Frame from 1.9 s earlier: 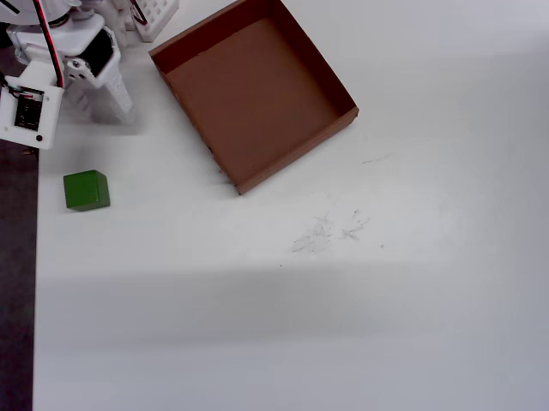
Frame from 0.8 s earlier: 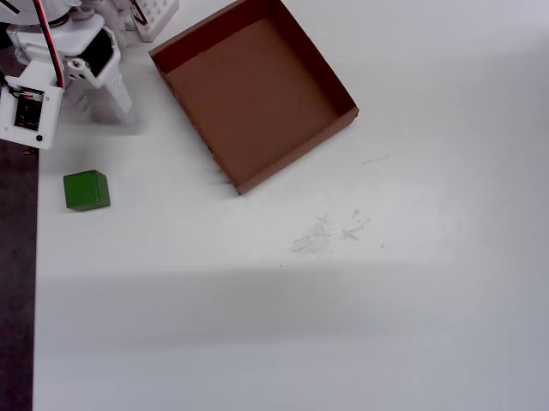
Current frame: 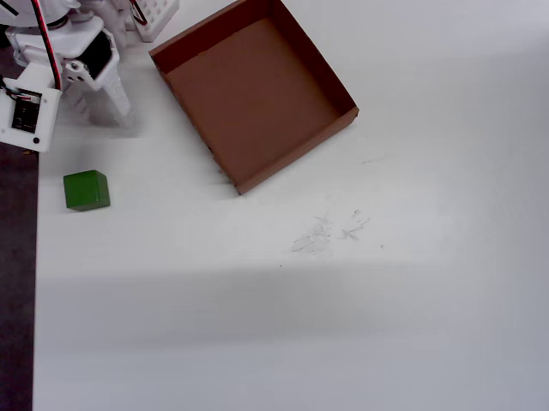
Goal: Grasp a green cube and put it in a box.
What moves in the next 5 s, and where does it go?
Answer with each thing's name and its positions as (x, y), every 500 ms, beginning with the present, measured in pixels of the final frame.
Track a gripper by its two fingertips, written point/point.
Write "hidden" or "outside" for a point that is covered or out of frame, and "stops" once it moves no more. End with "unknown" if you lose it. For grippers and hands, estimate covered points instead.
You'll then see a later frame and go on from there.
green cube: (87, 190) (87, 190) (87, 190) (87, 190) (87, 190) (87, 190) (87, 190) (87, 191) (85, 192) (84, 191) (118, 170)
white robot gripper: (130, 124)/(88, 119) (111, 134)/(69, 128) (105, 168)/(60, 164) (112, 173)/(64, 175) (114, 180)/(65, 184) (117, 186)/(65, 190) (122, 187)/(67, 194) (114, 190)/(67, 197) (111, 193)/(66, 198) (109, 191)/(65, 197) (141, 163)/(99, 178)

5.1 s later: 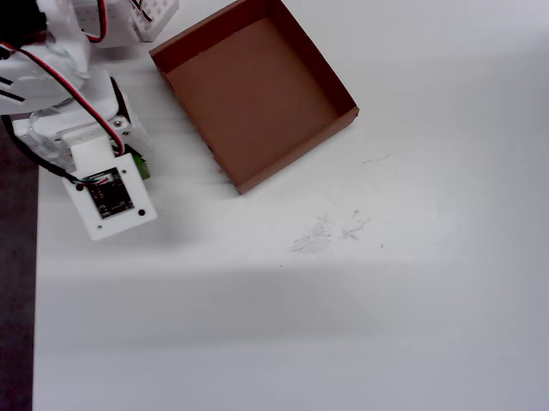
green cube: (126, 164) hidden (232, 92) (238, 87) (243, 98) (246, 107) (249, 113) stops
white robot gripper: (149, 156)/(107, 174) (208, 106)/(175, 135) (246, 77)/(218, 110) (251, 72)/(223, 105) (257, 84)/(228, 116) (262, 90)/(232, 123) (265, 94)/(234, 128) (265, 91)/(231, 127) (264, 87)/(228, 126) (233, 95)/(192, 126) (167, 116)/(121, 126)

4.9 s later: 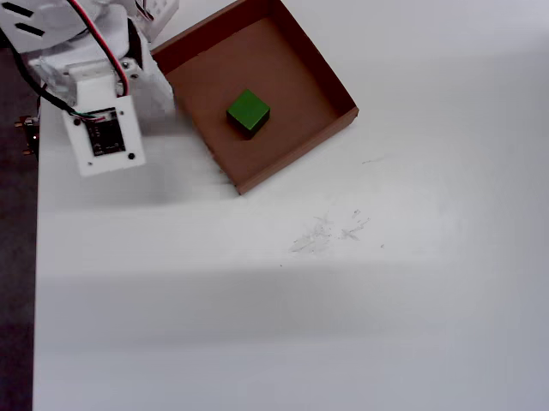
white robot gripper: (172, 115)/(124, 128) (150, 121)/(107, 121) (138, 123)/(97, 118) stops

